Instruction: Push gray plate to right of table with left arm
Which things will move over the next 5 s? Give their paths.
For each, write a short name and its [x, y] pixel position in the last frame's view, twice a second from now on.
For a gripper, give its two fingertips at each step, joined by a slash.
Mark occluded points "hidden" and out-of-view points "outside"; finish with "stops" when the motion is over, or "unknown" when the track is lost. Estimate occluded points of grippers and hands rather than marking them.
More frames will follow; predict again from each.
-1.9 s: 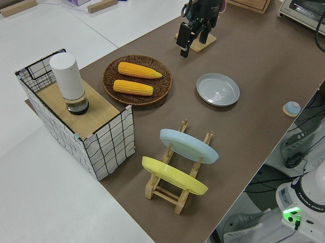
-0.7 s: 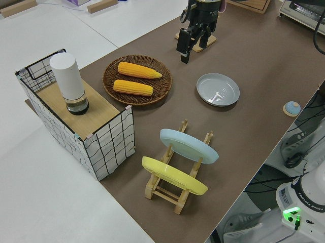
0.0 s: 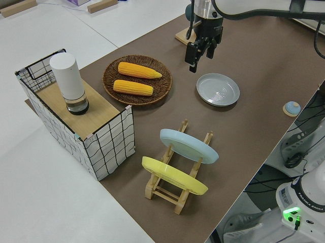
gray plate: [218, 90] [218, 90] [218, 90] [218, 90] [218, 90] [218, 90] [218, 89] [219, 87] [220, 85] [231, 77] [241, 69]
black robot gripper: [193, 71]/[210, 58] [199, 84]/[215, 70] [206, 96]/[221, 82] [207, 101]/[221, 87] [206, 105]/[220, 91] [206, 109]/[220, 94] [208, 106]/[218, 96] [210, 103]/[216, 97] [214, 100]/[216, 97] [225, 91]/[228, 89] [237, 83]/[239, 81]

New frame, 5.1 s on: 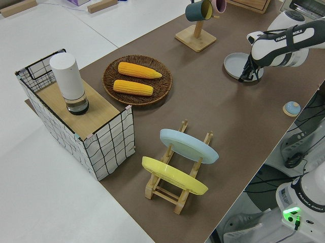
gray plate: [244, 67] [255, 60] [263, 54] [270, 51] [276, 48] stops
black robot gripper: [240, 81]/[242, 79] [253, 73]/[255, 71] [264, 67]/[266, 65] [270, 64]/[272, 62] [277, 61]/[279, 59] [279, 61]/[281, 58] [278, 57]/[280, 51] [276, 50]/[276, 42] [274, 43]/[273, 32] [258, 32]/[260, 20] [237, 27]/[242, 15]

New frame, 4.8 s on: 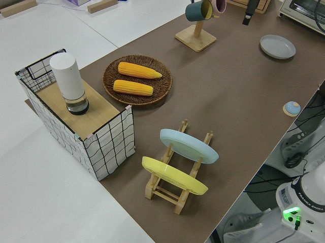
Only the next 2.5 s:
black robot gripper: [245, 24]/[250, 12] [224, 32]/[231, 20] [202, 39]/[212, 27] [184, 45]/[197, 34] [180, 48]/[195, 37] [177, 50]/[193, 38]

